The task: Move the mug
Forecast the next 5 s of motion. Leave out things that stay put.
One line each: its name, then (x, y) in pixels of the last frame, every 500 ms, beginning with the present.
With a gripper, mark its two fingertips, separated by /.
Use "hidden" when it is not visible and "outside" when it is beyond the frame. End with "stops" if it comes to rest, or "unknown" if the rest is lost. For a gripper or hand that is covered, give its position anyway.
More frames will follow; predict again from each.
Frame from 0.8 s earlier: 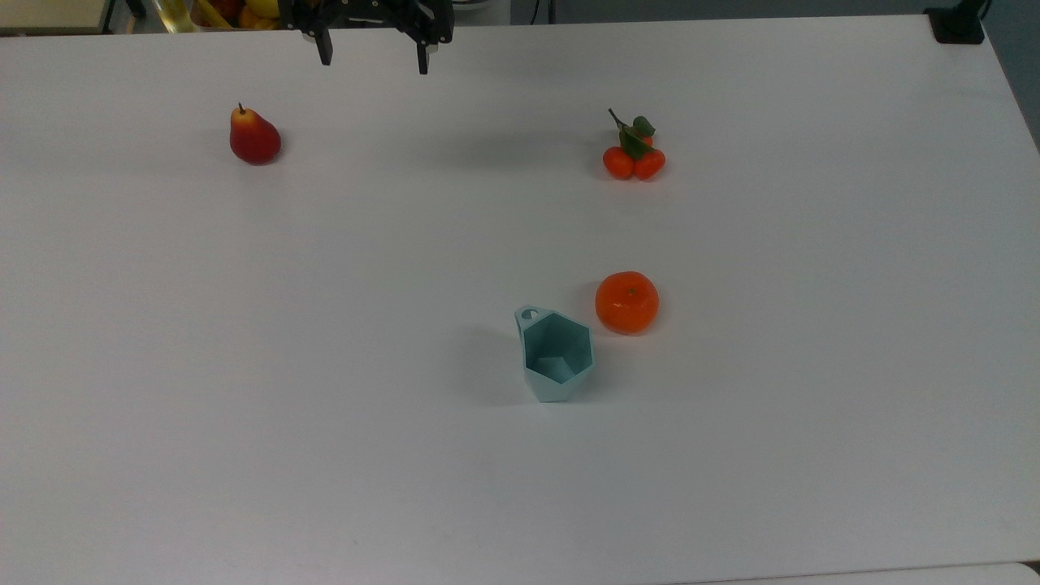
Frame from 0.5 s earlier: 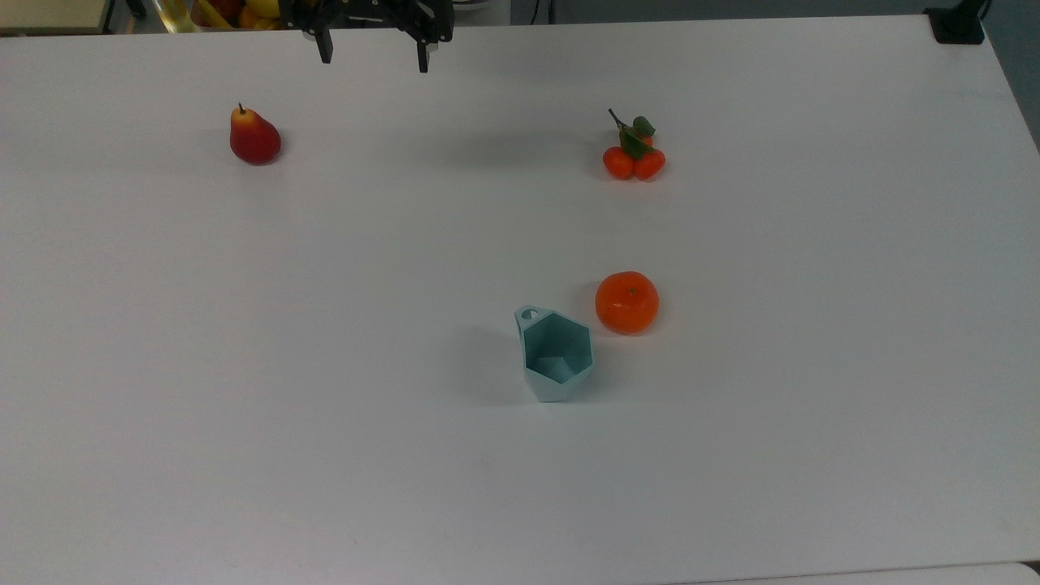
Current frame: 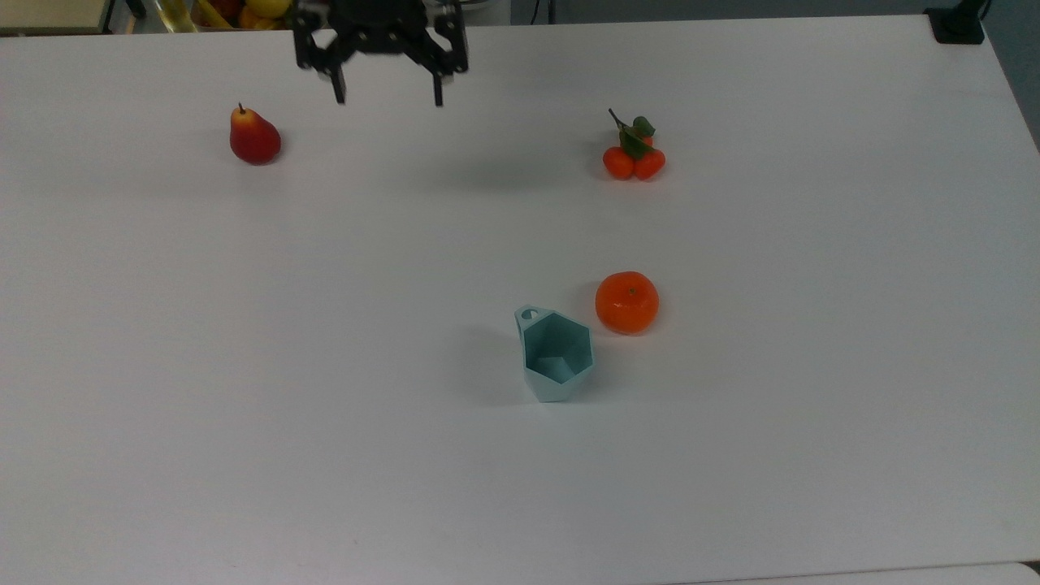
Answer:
teal hexagonal mug: (556, 353) (556, 353) (556, 353) (556, 353) (555, 360) (532, 335) (480, 270) (432, 211) stops
gripper: (347, 98)/(435, 100) (424, 219)/(504, 207) (469, 303)/(543, 288) (497, 331)/(559, 315) (522, 343)/(540, 339) (517, 334)/(537, 331) (449, 227)/(469, 227) (429, 186)/(447, 189) (424, 183)/(455, 188) (402, 161)/(472, 173) (376, 97)/(461, 108)

